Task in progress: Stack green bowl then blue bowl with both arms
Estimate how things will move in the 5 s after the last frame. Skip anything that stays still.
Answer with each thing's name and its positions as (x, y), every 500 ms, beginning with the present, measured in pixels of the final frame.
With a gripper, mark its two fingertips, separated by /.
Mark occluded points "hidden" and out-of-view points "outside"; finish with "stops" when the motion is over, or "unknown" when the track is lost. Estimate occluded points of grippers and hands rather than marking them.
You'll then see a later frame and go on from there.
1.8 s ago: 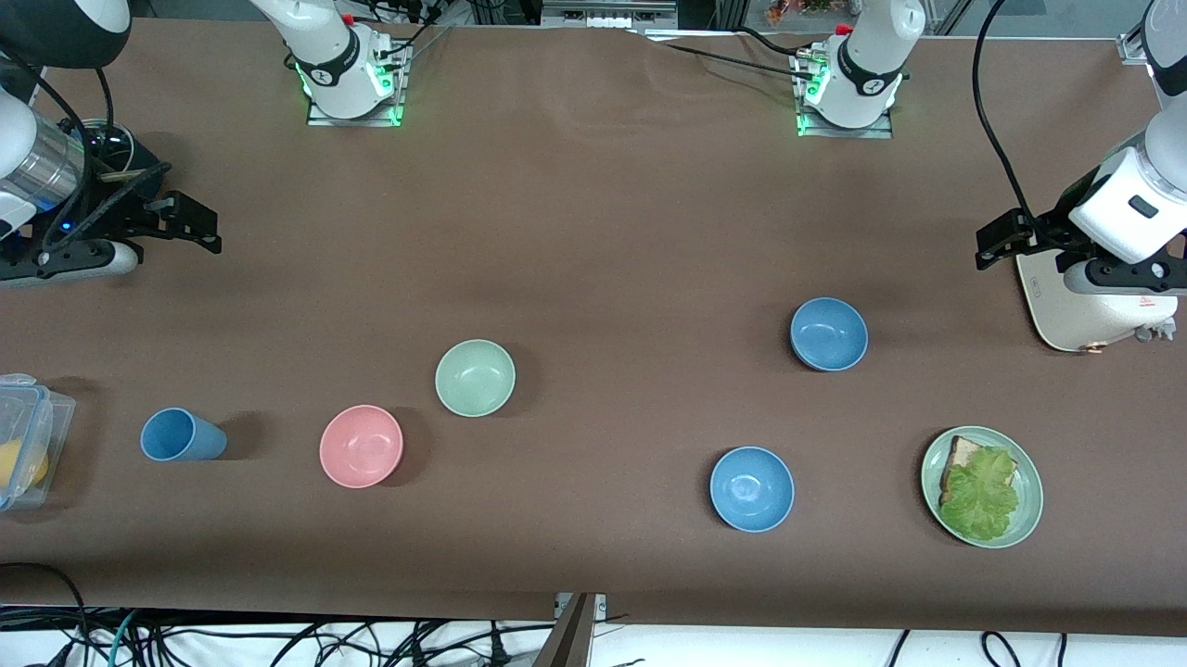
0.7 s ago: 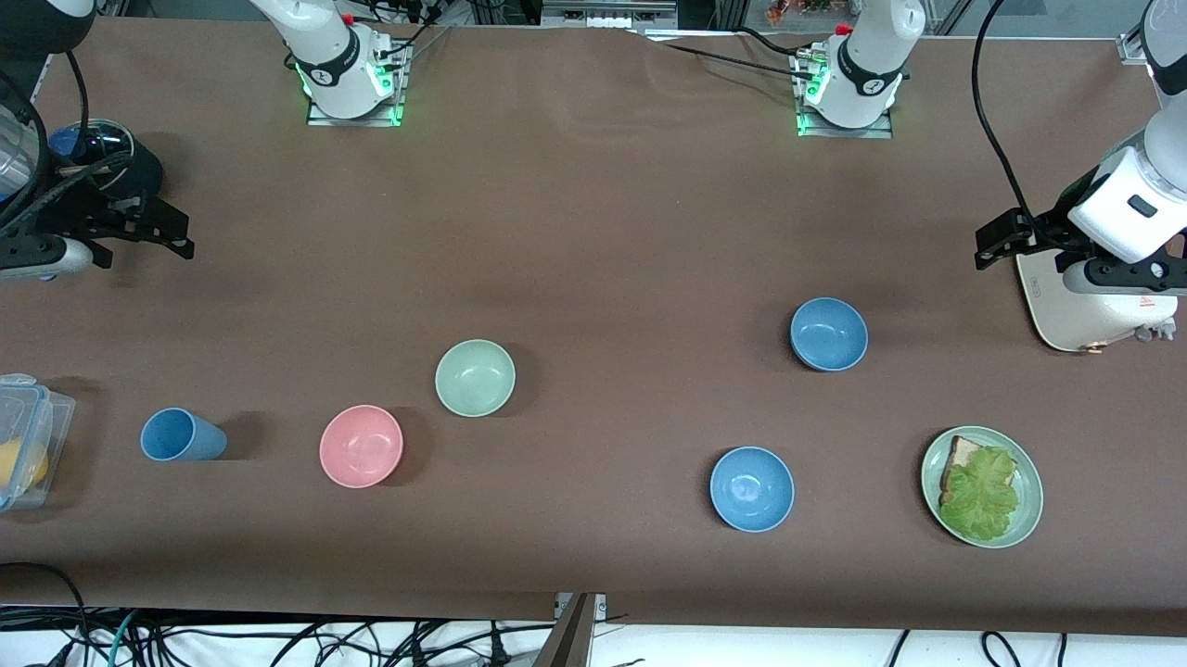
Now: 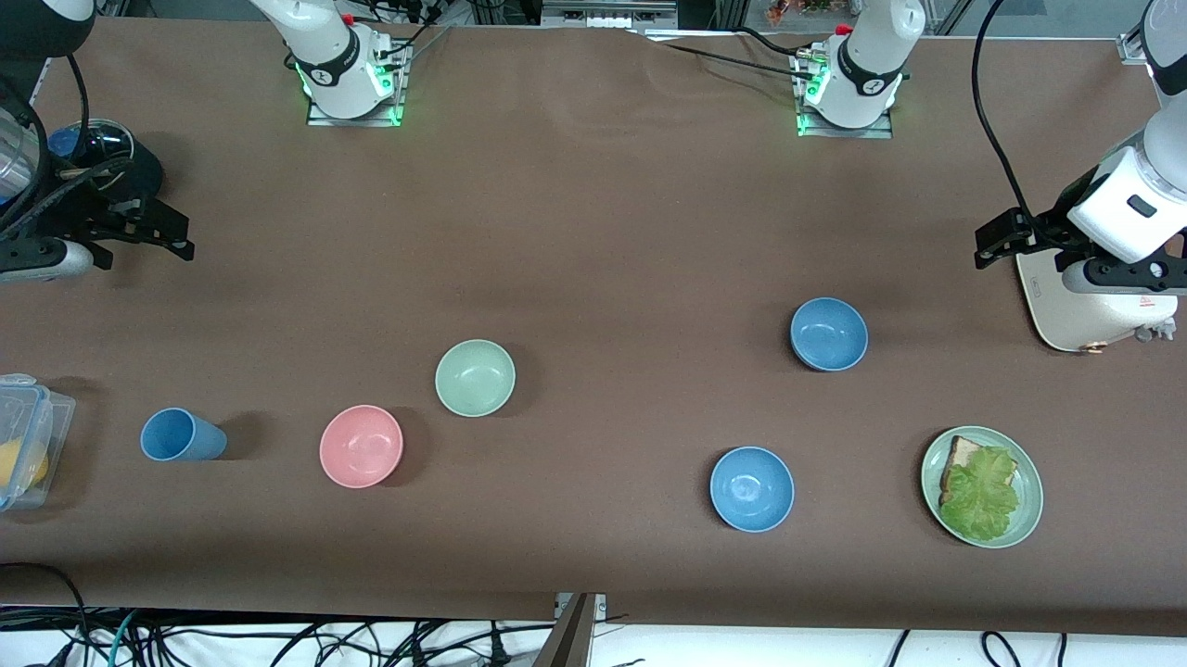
green bowl: (475, 378) (475, 378) (475, 378) (475, 378) (475, 378) (475, 378) (475, 378) (475, 378) (475, 378) (480, 376) (547, 355)
robot's right gripper: (115, 262)/(189, 254) (117, 261)/(191, 252) (118, 261)/(191, 252) (118, 261)/(191, 252) (120, 261)/(193, 252) (170, 268)/(236, 255) (292, 321)/(348, 306) (410, 358)/(460, 354) (418, 374)/(464, 373) (439, 380)/(453, 380) (496, 366)/(498, 366)

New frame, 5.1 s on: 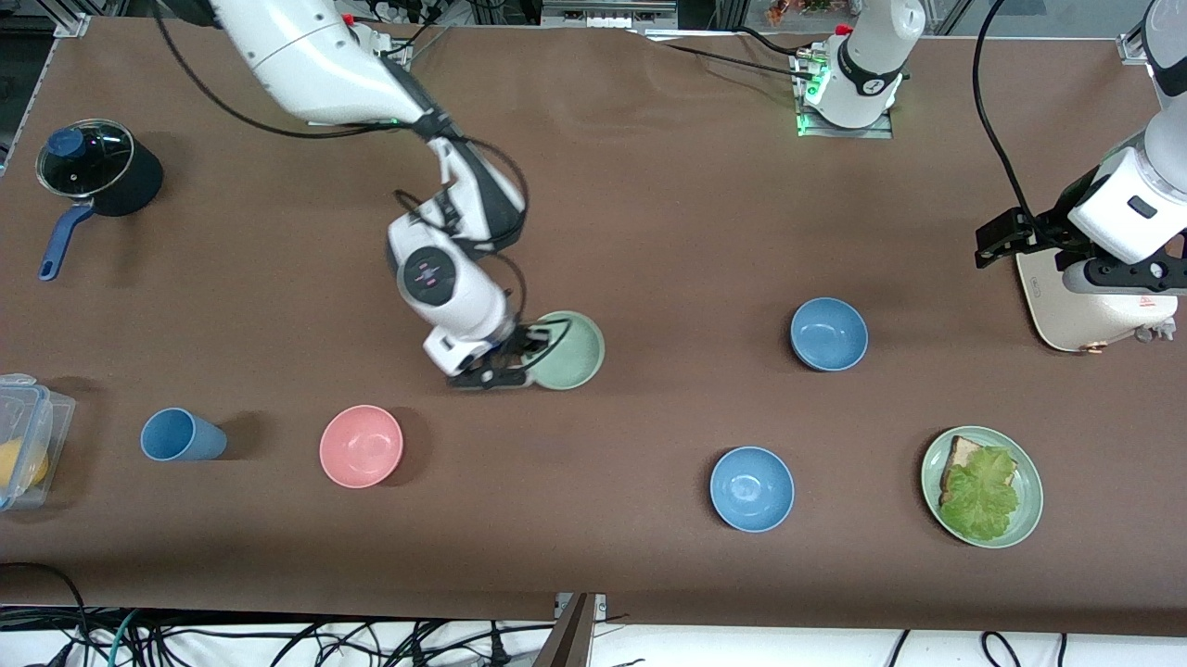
green bowl: (564, 350) (634, 327) (641, 335) stops
blue bowl: (829, 333) (829, 333) (829, 333) (829, 333) (829, 333) (829, 333) (829, 333) (825, 332) (818, 330) (727, 326) (631, 321)
robot's left gripper: (979, 261)/(1054, 262) (979, 261)/(1054, 262) (979, 261)/(1053, 262) (964, 256)/(1035, 258) (888, 330)/(946, 335) (836, 334)/(885, 347) (833, 331)/(876, 343) (847, 336)/(855, 339) (853, 342)/(855, 342) (770, 340)/(772, 341) (659, 329)/(662, 329)
robot's right gripper: (528, 352)/(530, 352) (598, 327)/(600, 327) (596, 344)/(612, 345) (464, 376)/(519, 388) (270, 325)/(332, 327) (205, 254)/(271, 254) (194, 265)/(260, 266) (163, 253)/(235, 256) stops

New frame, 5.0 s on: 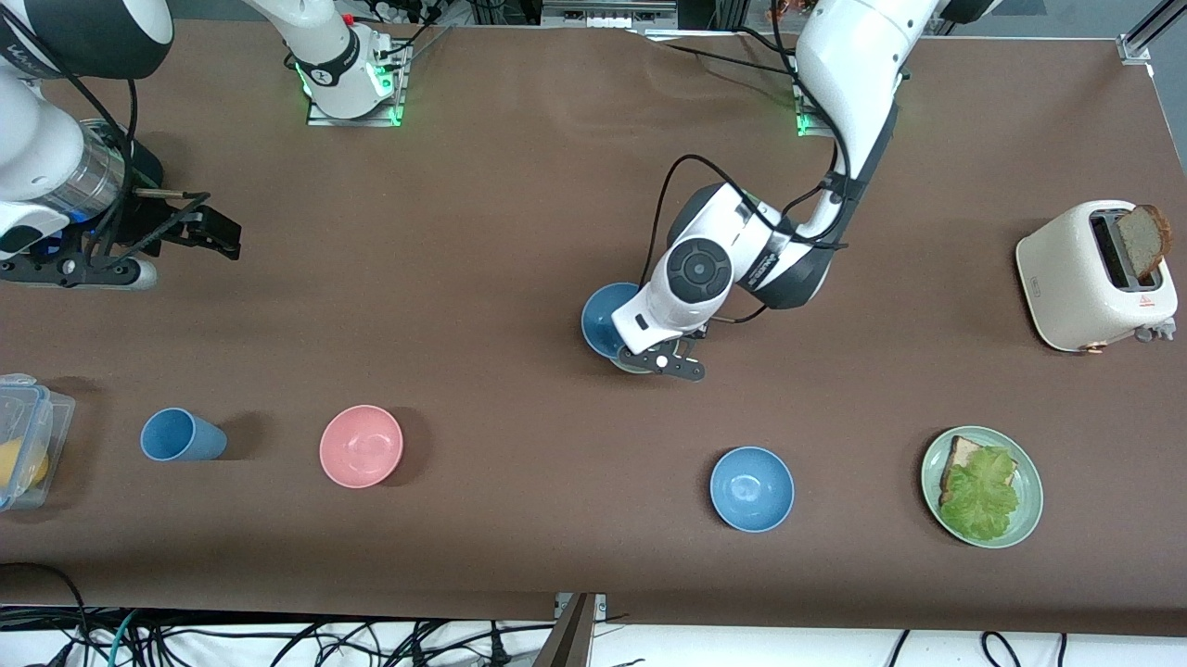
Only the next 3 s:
robot's left gripper: (657, 328)/(660, 329) (666, 339)/(668, 340) (678, 346)/(681, 347) (668, 332)/(671, 333) (663, 336)/(695, 344) (742, 322)/(803, 327) (887, 278)/(958, 280)

